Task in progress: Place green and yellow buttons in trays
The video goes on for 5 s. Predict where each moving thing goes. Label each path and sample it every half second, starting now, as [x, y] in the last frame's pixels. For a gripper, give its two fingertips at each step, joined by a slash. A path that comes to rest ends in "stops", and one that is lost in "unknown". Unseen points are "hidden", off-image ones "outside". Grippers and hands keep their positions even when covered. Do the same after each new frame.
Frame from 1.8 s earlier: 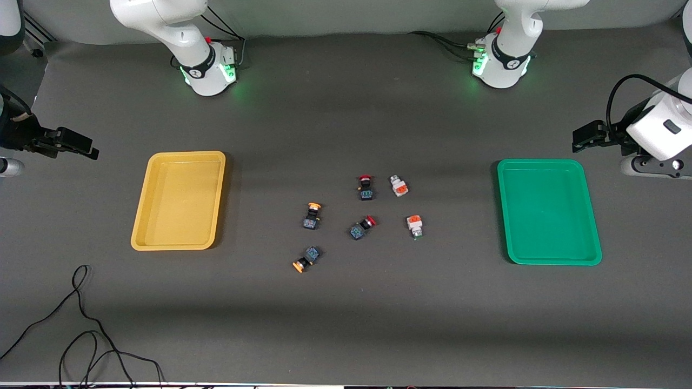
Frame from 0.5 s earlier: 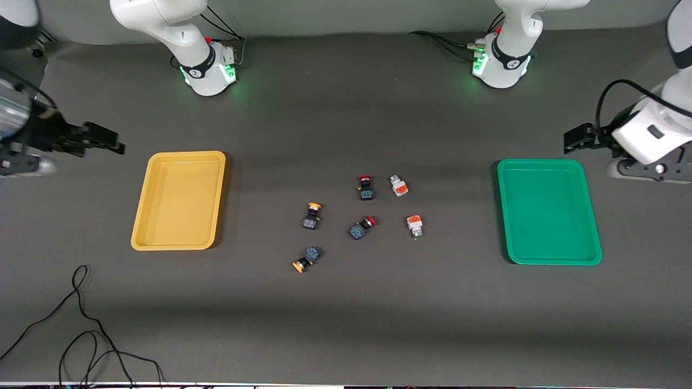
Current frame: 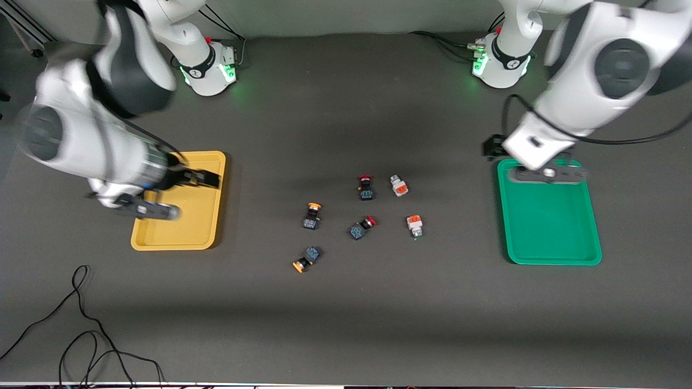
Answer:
black button with yellow cap: [313, 216] [313, 216] [313, 216] [313, 216] [311, 217] [255, 214] [198, 210] [155, 210] [171, 213] stops
white and orange button with green cap: [399, 186] [399, 186] [399, 186] hidden hidden hidden hidden [482, 169] [541, 188] [533, 197] [525, 203]
robot's left gripper: [491, 158]/[531, 158] [417, 150]/[453, 145] [394, 158]/[428, 153] [393, 179]/[422, 174] [390, 191]/[416, 183] [395, 191]/[407, 187] [404, 190]/[416, 185] [476, 175]/[490, 171] [539, 194]/[553, 193] [519, 207]/[532, 207] [539, 208]/[570, 207]
robot's right gripper: [185, 182]/[218, 185] [259, 208]/[287, 219] [302, 209]/[326, 222] [306, 214]/[324, 224] [303, 219]/[314, 225] [185, 210]/[199, 215] [146, 208]/[158, 209] [154, 208]/[165, 209] [172, 221]/[196, 225] [245, 224]/[271, 234] [284, 242]/[305, 260]

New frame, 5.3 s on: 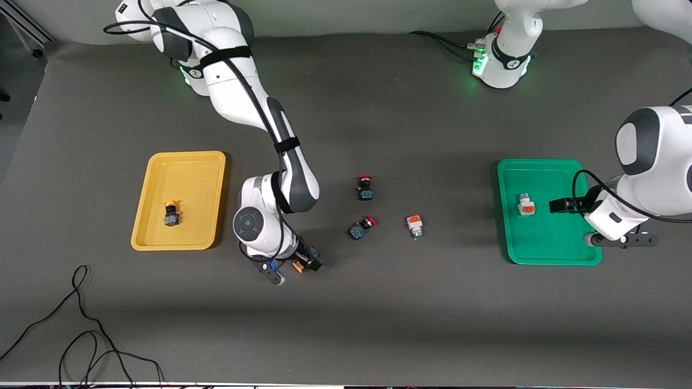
black button with yellow cap: [306, 259] [295, 258] [245, 258] [179, 221] [169, 205] [191, 205] [196, 207] stops
white and orange button with green cap: [415, 227] [415, 227] [415, 227] hidden hidden [420, 226] [508, 216] [566, 209] [563, 211] stops
robot's left gripper: [552, 210]/[589, 209] [472, 209]/[507, 209] [410, 210]/[441, 202] [402, 224]/[429, 217] [406, 225]/[420, 222] [415, 227]/[427, 223] [470, 204]/[485, 201] [589, 204]/[604, 205] [554, 212]/[567, 212] [560, 207]/[590, 209] [608, 188]/[648, 190]
robot's right gripper: [297, 247]/[316, 264] [300, 257]/[309, 266] [245, 256]/[254, 264] [177, 216]/[186, 222] [168, 205]/[177, 210] [187, 203]/[199, 209] [159, 208]/[183, 217] [106, 194]/[137, 200] [67, 170]/[103, 171] [65, 151]/[100, 149] [59, 148]/[98, 147]

